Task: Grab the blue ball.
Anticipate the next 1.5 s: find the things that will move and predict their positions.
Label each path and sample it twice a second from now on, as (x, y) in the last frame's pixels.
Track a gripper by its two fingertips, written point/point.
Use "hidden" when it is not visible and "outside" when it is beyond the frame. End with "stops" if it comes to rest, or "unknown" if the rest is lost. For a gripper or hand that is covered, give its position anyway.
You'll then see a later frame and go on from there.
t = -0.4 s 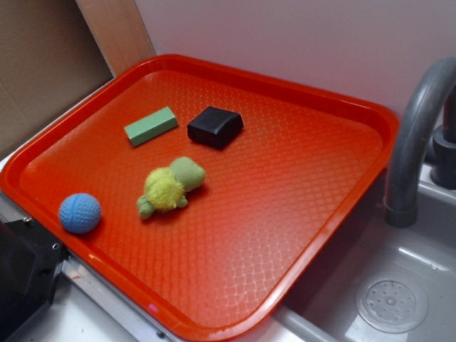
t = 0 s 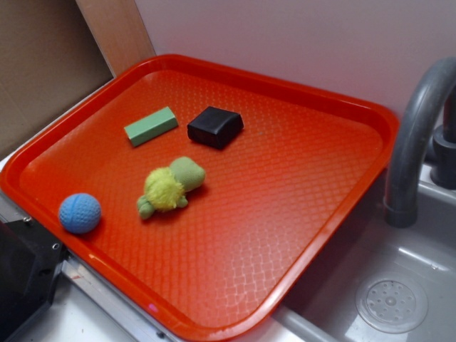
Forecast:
blue ball: (80, 213) (80, 213) (79, 213) (73, 206)
robot's right gripper: outside (45, 108)/(81, 133) (74, 197)/(101, 227) (73, 202)/(93, 224)

